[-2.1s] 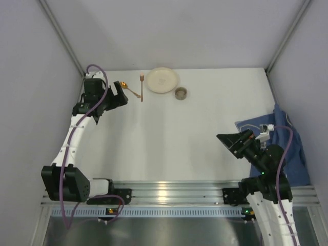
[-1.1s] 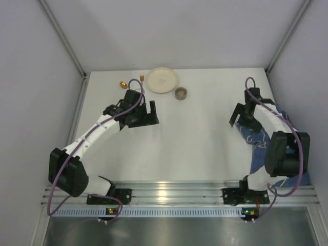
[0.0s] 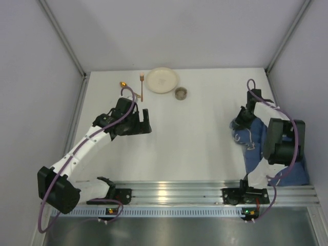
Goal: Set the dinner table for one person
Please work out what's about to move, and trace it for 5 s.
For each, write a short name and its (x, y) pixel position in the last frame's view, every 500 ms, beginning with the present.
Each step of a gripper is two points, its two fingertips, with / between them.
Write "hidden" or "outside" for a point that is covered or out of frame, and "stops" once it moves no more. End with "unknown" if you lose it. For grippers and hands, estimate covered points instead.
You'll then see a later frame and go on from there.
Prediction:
blue placemat with fish drawings: (275, 148) (253, 143) (251, 144) (251, 144) (249, 143) (226, 144) (193, 146) (182, 147) (182, 147) (182, 144) (178, 140)
robot's left gripper: (134, 132)/(151, 130) (141, 130)/(158, 130) (185, 144)/(201, 148) (202, 141)/(217, 146) (196, 140)/(209, 144) (194, 141)/(194, 141) (149, 145)/(149, 145) (128, 148)/(145, 144) (141, 130)/(158, 127) (146, 133)/(162, 129) (145, 126)/(160, 124)
robot's right gripper: (234, 129)/(234, 129) (200, 95)/(210, 106) (225, 106)/(236, 117) (228, 128)/(241, 140) (229, 132)/(242, 144) (228, 134)/(242, 146) (227, 134)/(241, 146) (225, 136)/(239, 148) (221, 135)/(235, 144) (219, 129)/(232, 138) (218, 129)/(230, 138)

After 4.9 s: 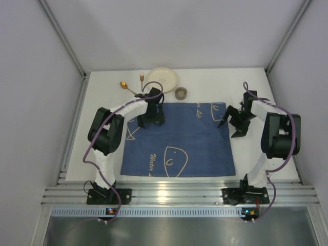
cream plate: (162, 80) (162, 80) (162, 80) (162, 80) (163, 80) (165, 77) (165, 69) (208, 118) (210, 131) (191, 133) (181, 133)
small brownish cup: (181, 93) (181, 93) (181, 93) (181, 93) (182, 94) (187, 98) stops
robot's left gripper: (145, 127)/(160, 125) (144, 127)/(159, 124) (141, 121)/(157, 117) (137, 86)/(149, 78) (150, 87)/(157, 81) (154, 88)/(154, 88) (147, 73)/(147, 73) (190, 120)/(190, 120) (196, 129)/(196, 129) (172, 130)/(172, 130) (150, 132)/(166, 130)
robot's right gripper: (218, 128)/(231, 137) (216, 130)/(229, 139) (218, 123)/(231, 132) (223, 118)/(237, 128) (225, 122)/(239, 132) (224, 125)/(238, 135) (220, 117)/(235, 126) (225, 120)/(241, 130) (229, 131)/(247, 140) (227, 131)/(244, 139) (219, 114)/(235, 122)

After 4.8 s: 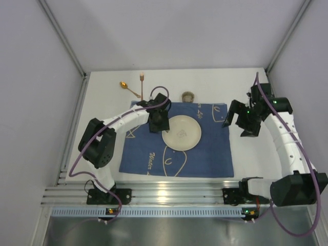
small brownish cup: (188, 97) (188, 97) (188, 97) (187, 95) (191, 97) (207, 112) (212, 114) (212, 117) stops
robot's left gripper: (158, 133)/(167, 131) (139, 130)/(155, 127) (128, 143)/(143, 139) (123, 146)/(138, 142) (123, 140)/(139, 137) (128, 120)/(144, 116) (132, 113)/(147, 108) (129, 102)/(144, 96) (132, 91)/(144, 87) (137, 89)/(146, 88) (142, 88)/(142, 88)
robot's right gripper: (223, 127)/(240, 135) (201, 84)/(216, 91) (188, 97)/(199, 102) (186, 95)/(192, 99) (192, 94)/(192, 94) (217, 101)/(218, 101) (218, 112)/(218, 112) (213, 120)/(221, 122) (213, 119)/(230, 124) (215, 127)/(231, 132) (214, 128)/(229, 133)

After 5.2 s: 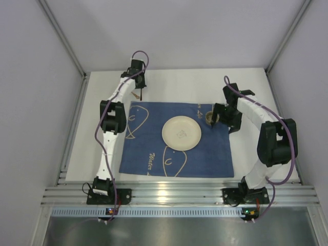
copper fork: (141, 86) (138, 86) (133, 87) (144, 136) (148, 138) stops
gold spoon: (129, 89) (129, 90) (129, 90) (129, 90) (129, 90) (129, 90) (129, 90) (129, 90) (128, 90) (131, 89) (149, 85)
robot's left gripper: (141, 87)/(141, 87) (138, 88)/(138, 88) (131, 86)/(131, 86) (146, 137)/(146, 137) (139, 141)/(154, 140) (128, 94)/(142, 91) (126, 93)/(138, 90) (125, 91)/(130, 89) (127, 89)/(127, 89) (131, 90)/(131, 90) (140, 76)/(140, 76)
robot's right gripper: (213, 128)/(228, 133) (211, 127)/(227, 131) (207, 130)/(222, 133) (206, 138)/(221, 141) (208, 145)/(224, 148) (210, 146)/(226, 149) (211, 142)/(228, 145) (207, 132)/(224, 134) (208, 130)/(224, 133) (208, 129)/(224, 131) (204, 114)/(220, 117)

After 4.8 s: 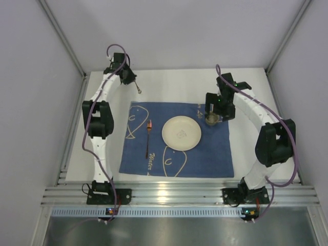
gold spoon: (135, 81) (164, 89) (182, 93) (191, 98) (190, 98) (188, 98) (188, 97) (199, 101) (206, 119) (210, 134) (211, 139)
robot's left gripper: (134, 80)/(134, 80) (162, 86)/(163, 86) (183, 91)/(183, 91) (191, 96)/(192, 96) (192, 96)/(192, 96) (189, 96)/(190, 96) (190, 95)/(190, 95) (191, 96)/(191, 96) (167, 101)/(181, 98) (157, 106)/(171, 102) (155, 108)/(168, 104)
robot's right gripper: (206, 118)/(222, 120) (202, 111)/(217, 116) (203, 111)/(216, 116) (198, 109)/(207, 114) (187, 109)/(194, 113) (189, 108)/(198, 112) (181, 107)/(188, 110) (189, 110)/(189, 110) (204, 136)/(204, 136) (207, 141)/(207, 141) (206, 145)/(207, 145)

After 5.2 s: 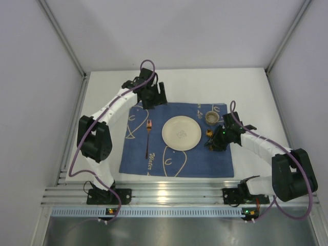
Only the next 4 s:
robot's left gripper: (155, 108)/(168, 104) (151, 106)/(164, 102) (117, 104)/(132, 101) (103, 131)/(120, 129) (110, 119)/(125, 118) stops
robot's right gripper: (205, 145)/(208, 148) (206, 143)/(216, 149) (213, 98)/(230, 103) (220, 122)/(237, 124) (219, 122)/(236, 122) (219, 121)/(237, 123) (220, 137)/(237, 135) (227, 115)/(245, 115) (229, 116)/(246, 116)

